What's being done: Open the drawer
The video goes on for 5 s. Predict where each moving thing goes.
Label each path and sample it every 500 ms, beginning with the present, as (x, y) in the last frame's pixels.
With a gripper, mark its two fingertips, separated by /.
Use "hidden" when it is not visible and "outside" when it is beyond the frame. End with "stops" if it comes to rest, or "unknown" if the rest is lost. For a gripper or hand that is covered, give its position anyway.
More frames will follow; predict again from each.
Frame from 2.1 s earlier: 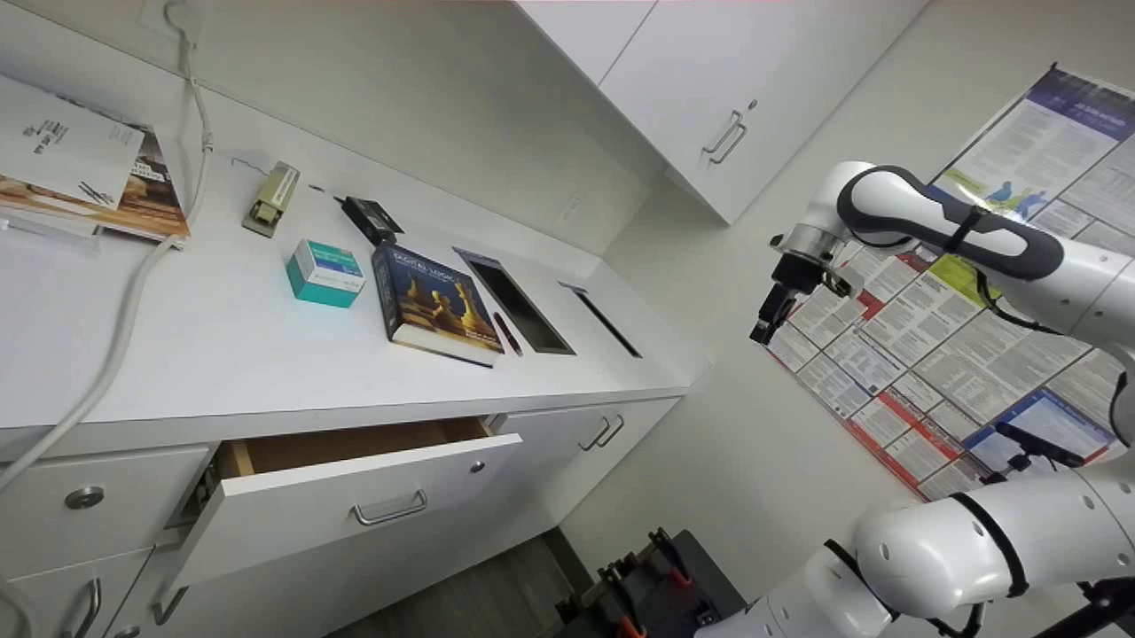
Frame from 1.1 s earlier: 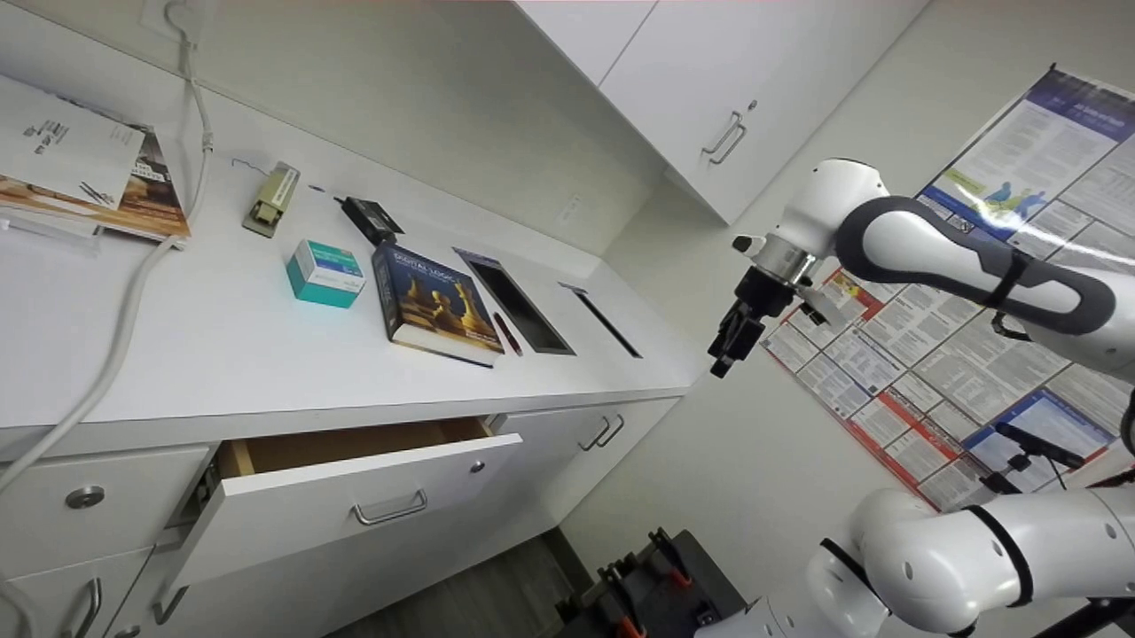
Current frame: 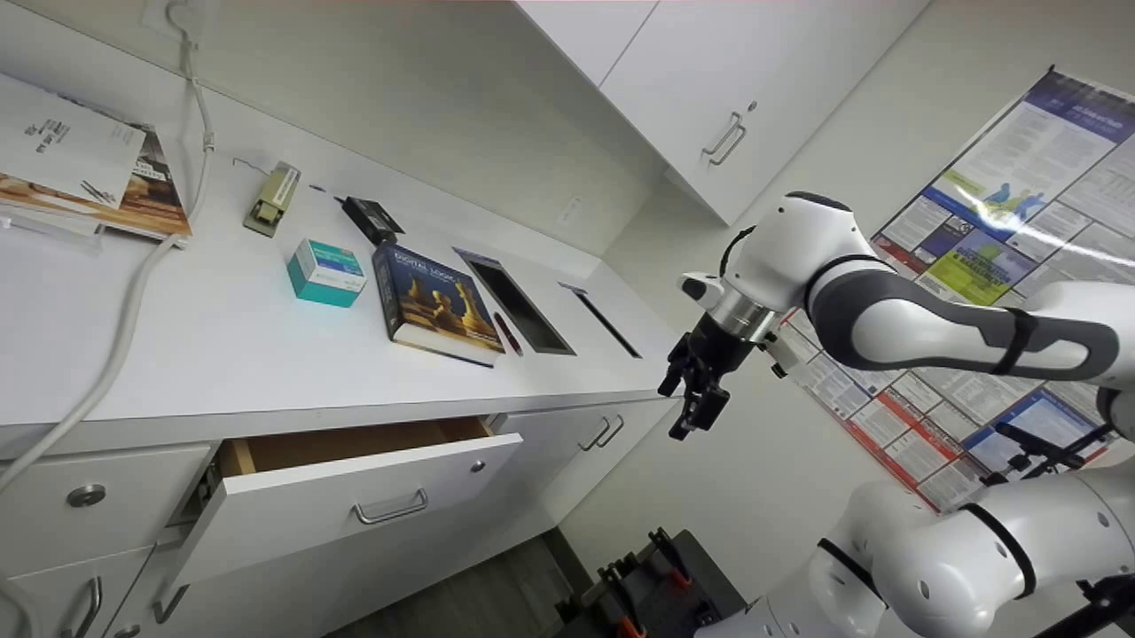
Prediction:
gripper: (661, 394)/(673, 434) (610, 447)/(633, 509) (541, 489)/(571, 553) (541, 482)/(571, 545) (524, 501)/(557, 561) (448, 520)/(471, 579) (417, 555)/(427, 620) (421, 540)/(427, 603) (423, 555)/(418, 616) (421, 550)/(415, 611) (418, 504)/(407, 563)

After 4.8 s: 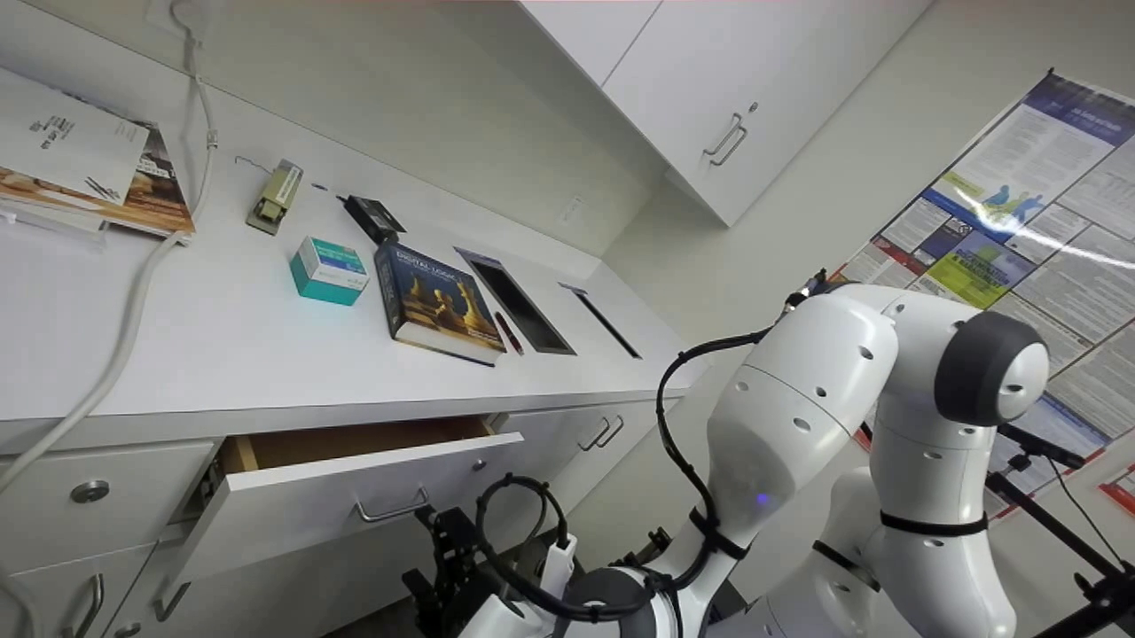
gripper: (420, 517)/(410, 577) (414, 510)/(403, 574) (431, 518)/(430, 591) (430, 501)/(428, 575) (419, 469)/(421, 554) (423, 435)/(422, 515) (404, 401)/(416, 472) (392, 438)/(421, 505) (394, 434)/(421, 500) (382, 438)/(404, 503) (377, 462)/(387, 493)

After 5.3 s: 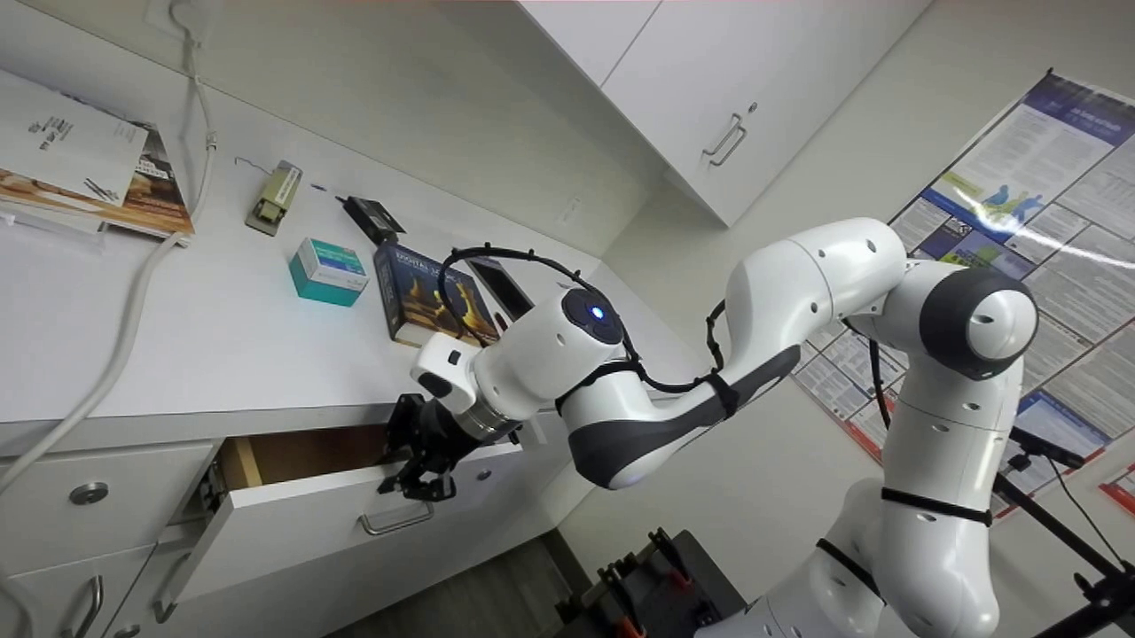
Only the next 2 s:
white-fronted wooden drawer: (337, 500) (345, 515) (364, 537) (374, 551) (376, 555)
gripper: (378, 469)/(384, 487) (390, 495)/(397, 514) (425, 570)/(434, 591) (450, 621)/outside (466, 611)/outside

